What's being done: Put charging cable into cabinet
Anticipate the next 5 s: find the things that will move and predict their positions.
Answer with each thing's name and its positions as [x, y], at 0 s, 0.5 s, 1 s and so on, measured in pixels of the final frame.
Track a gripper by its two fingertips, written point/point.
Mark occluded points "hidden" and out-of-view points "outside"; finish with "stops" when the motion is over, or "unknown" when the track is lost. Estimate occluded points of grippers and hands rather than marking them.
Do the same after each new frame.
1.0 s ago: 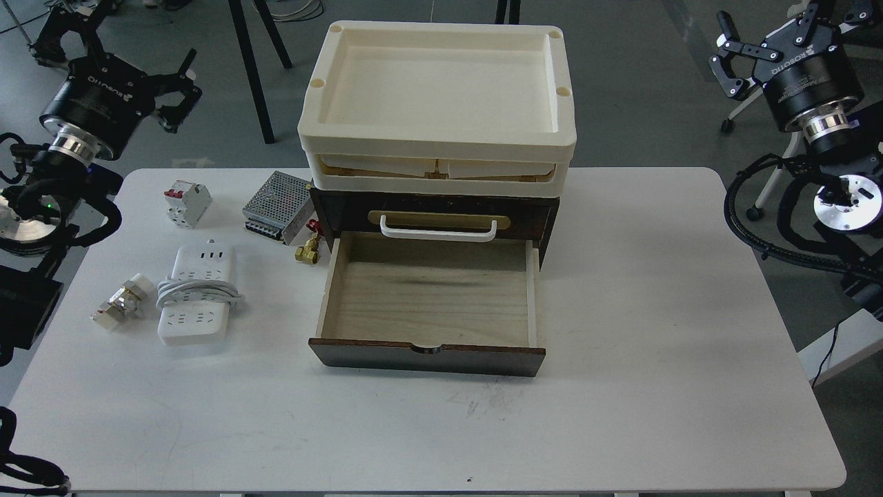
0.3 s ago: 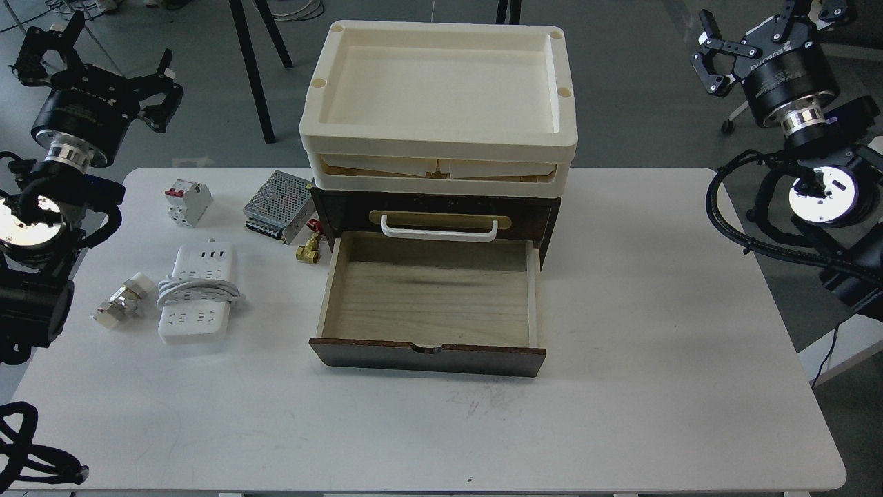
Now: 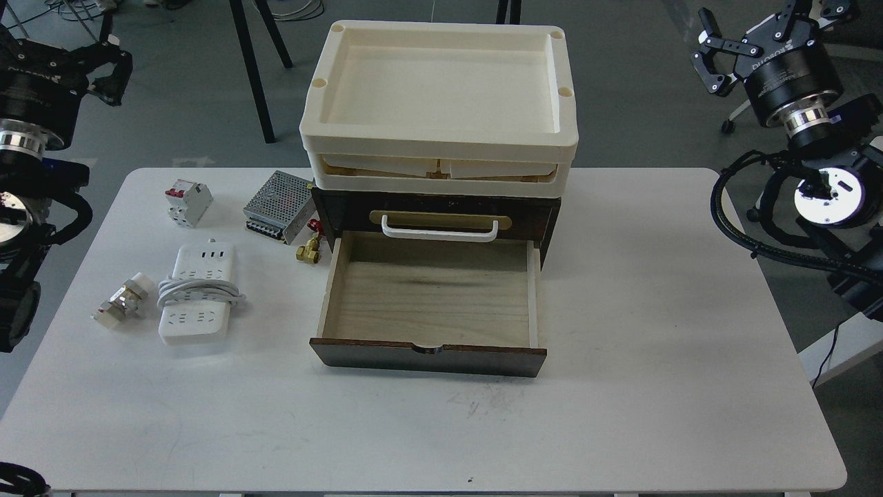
white power strip with coiled cable: [197, 291] [197, 291] [197, 291] [197, 291] [197, 295] [197, 295] [197, 295] [198, 290] [333, 285] [387, 265] [392, 278]
robot's left gripper: [40, 5]/[125, 28] [220, 55]/[251, 124] [226, 272]/[183, 246] [214, 279]/[174, 247] [211, 297]/[184, 276] [206, 294]/[187, 278] [200, 288]/[199, 288] [193, 273]/[193, 273] [317, 256]/[317, 256] [369, 240]/[369, 240] [374, 244]/[366, 250]
robot's right gripper: outside/[709, 6] outside/[708, 44] [784, 13]/[711, 64] [788, 38]/[717, 86] [790, 41]/[719, 89] [791, 46]/[720, 93] [796, 56]/[725, 102] [800, 66]/[730, 111] [800, 69]/[730, 114] [808, 77]/[738, 121] [812, 85]/[741, 127]

